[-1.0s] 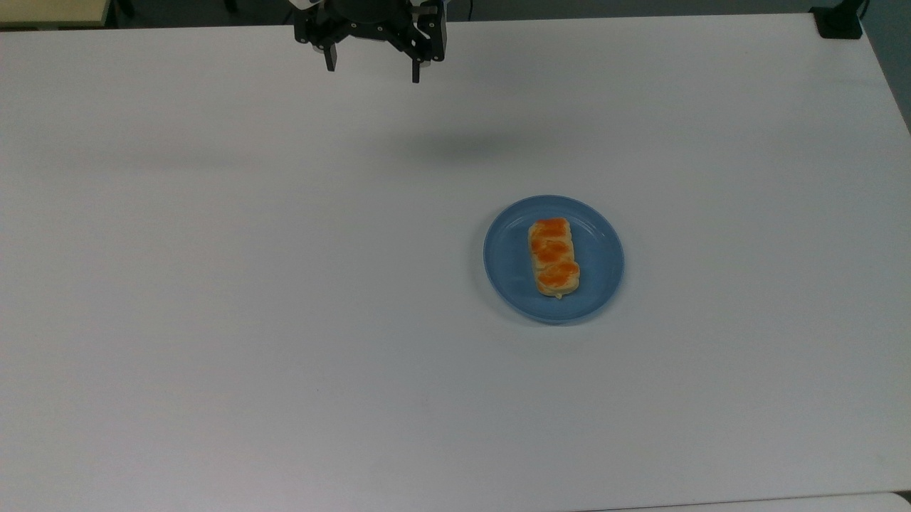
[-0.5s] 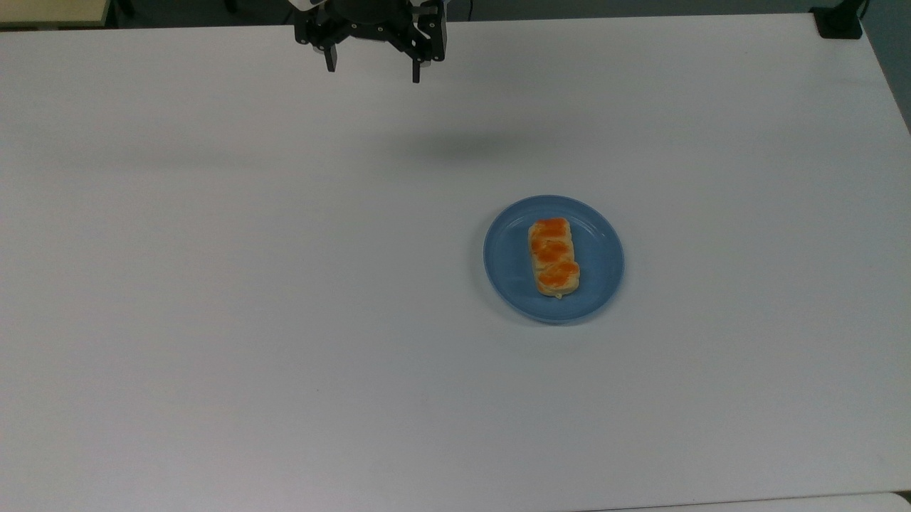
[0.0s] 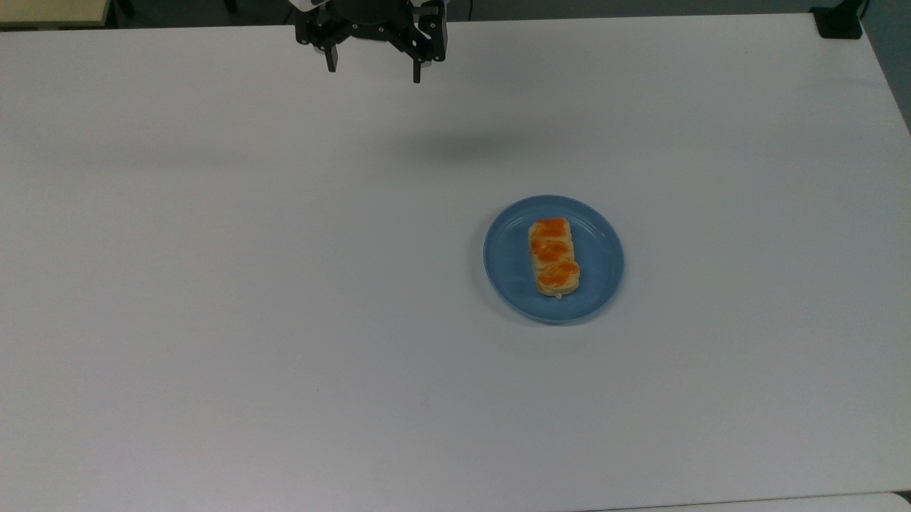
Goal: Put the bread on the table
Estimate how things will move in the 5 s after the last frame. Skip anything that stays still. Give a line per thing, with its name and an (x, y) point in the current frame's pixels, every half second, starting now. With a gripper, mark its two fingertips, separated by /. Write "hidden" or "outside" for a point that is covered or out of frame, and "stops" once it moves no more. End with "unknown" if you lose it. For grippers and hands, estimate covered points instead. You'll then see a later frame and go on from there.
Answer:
toasted bread: (554, 257) (554, 257) (554, 257) (554, 257) (554, 257) (552, 261) (522, 154) (517, 124) (532, 142) stops
gripper: (336, 67)/(412, 77) (342, 69)/(418, 78) (459, 150)/(531, 152) (536, 219)/(602, 221) (524, 243)/(579, 247) (537, 248)/(569, 250) (502, 143)/(536, 140) (501, 117)/(533, 114) (518, 132)/(559, 133) (494, 118)/(557, 121) unknown

